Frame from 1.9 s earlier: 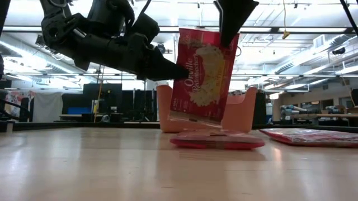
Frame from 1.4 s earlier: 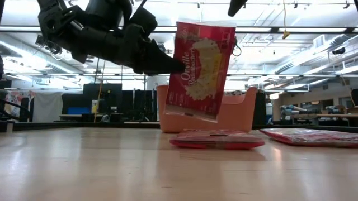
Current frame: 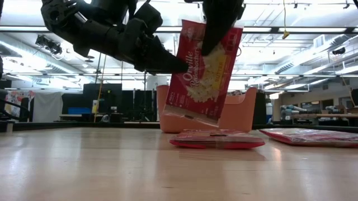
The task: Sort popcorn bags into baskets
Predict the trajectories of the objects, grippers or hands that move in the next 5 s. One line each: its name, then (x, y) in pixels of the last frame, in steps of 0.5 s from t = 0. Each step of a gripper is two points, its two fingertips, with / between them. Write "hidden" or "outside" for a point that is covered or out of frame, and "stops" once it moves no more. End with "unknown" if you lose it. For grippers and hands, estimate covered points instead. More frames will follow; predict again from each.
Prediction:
red popcorn bag: (203, 73) (212, 69) (208, 56) (203, 66) (206, 89) hidden hidden hidden hidden hidden hidden
robot's left gripper: (188, 68)/(188, 68) (178, 70)/(179, 70) (164, 68)/(164, 69) (159, 75)/(158, 77) (158, 76)/(157, 79) (158, 76)/(157, 78) (158, 77)/(157, 78) stops
robot's right gripper: (204, 54)/(204, 56) (219, 61)/(219, 61) (211, 34)/(212, 34) (194, 62)/(195, 63) (212, 85)/(218, 89) (219, 70)/(227, 76) (219, 48)/(222, 55) (232, 35)/(231, 45) (260, 73)/(256, 79) (280, 111)/(267, 110) (289, 120)/(274, 117)

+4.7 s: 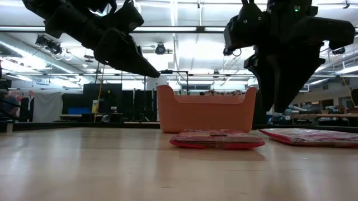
red popcorn bag: (313, 137) (313, 137) (316, 137) (319, 136) (320, 137) (320, 137) (320, 137) (316, 136) (300, 129) (273, 105) (229, 77)
robot's right gripper: (279, 111)/(267, 110) (294, 123)/(277, 120) (334, 144)/(311, 137) (336, 131)/(315, 125) (332, 115)/(313, 110) (347, 111)/(336, 110) (343, 129)/(350, 130) (326, 139)/(335, 143) (319, 138)/(320, 139) (283, 95)/(284, 95) (226, 53)/(226, 53)

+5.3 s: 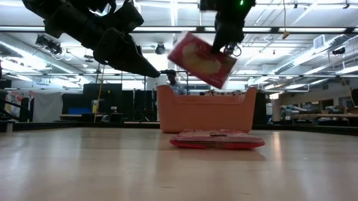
red popcorn bag: (217, 140) (217, 140) (217, 140) (217, 140) (216, 140) (215, 140) (214, 140) (204, 134) (199, 108) (209, 78) (218, 83)
red popcorn bag: (202, 60) (210, 95) (210, 105) stops
robot's right gripper: (213, 54)/(213, 54) (215, 91)/(214, 90) (213, 83)/(212, 78) (221, 83)/(217, 81) (264, 118)/(247, 110) (255, 126)/(239, 116) (244, 144)/(229, 132) (233, 140)/(232, 139) (221, 92)/(220, 92) (229, 59)/(229, 59) (224, 85)/(224, 85)

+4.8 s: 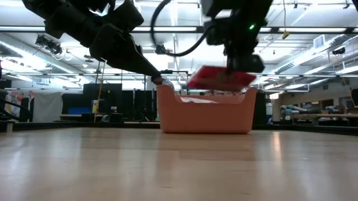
red popcorn bag: (220, 79) (214, 90) (208, 102) stops
red popcorn bag: hidden hidden hidden hidden hidden (312, 142) (311, 142) (309, 142) (296, 139) (286, 137) (280, 136)
robot's left gripper: (160, 75)/(158, 74) (160, 75)/(158, 75) (160, 75)/(158, 75) (159, 76)/(157, 76) (156, 80)/(154, 81) (154, 82)/(153, 84) (152, 85)/(151, 87) stops
robot's right gripper: (229, 73)/(229, 73) (214, 95)/(215, 94) (217, 70)/(218, 69) (339, 59)/(323, 70) outside (281, 111)/(276, 110) (285, 87)/(275, 89) (340, 119)/(322, 117) (346, 144)/(330, 139) (290, 134)/(283, 129) (271, 125)/(266, 121)

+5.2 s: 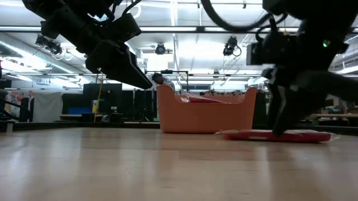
red popcorn bag: (277, 136) (274, 135) (260, 120) (239, 103) (221, 102) (219, 108) (232, 125) (243, 136) (246, 136) (253, 135) (261, 134)
robot's right gripper: (275, 134)/(269, 128) (278, 143)/(272, 134) (272, 137)/(271, 136) (230, 59)/(230, 57) (220, 82)/(219, 80) (215, 95)/(215, 94) (212, 89)/(212, 89) (228, 83)/(225, 84) (264, 119)/(254, 116) (286, 142)/(271, 134) (277, 104)/(267, 96)

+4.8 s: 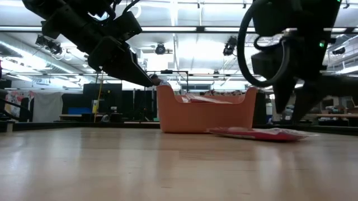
red popcorn bag: (261, 134) (261, 134) (261, 134) (261, 134) (257, 123) (256, 108) (253, 96) (241, 99) (238, 100) (228, 109) (220, 81)
robot's left gripper: (153, 84)/(151, 85) (153, 84)/(152, 85) (153, 84)/(151, 85) (153, 84)/(151, 85) (153, 84)/(151, 85) (153, 84)/(152, 85) (183, 75)/(183, 76) (200, 79)/(201, 80) (208, 100)/(209, 104) (207, 101)/(207, 102) (202, 68)/(203, 69)
robot's right gripper: (295, 123)/(280, 114) (247, 110)/(245, 104) (250, 146)/(249, 134) (257, 142)/(255, 137) (253, 119)/(253, 119) (242, 74)/(242, 74) (244, 76)/(244, 76) (228, 78)/(228, 78) (228, 78)/(228, 78) (239, 69)/(237, 66) (266, 63)/(265, 60)

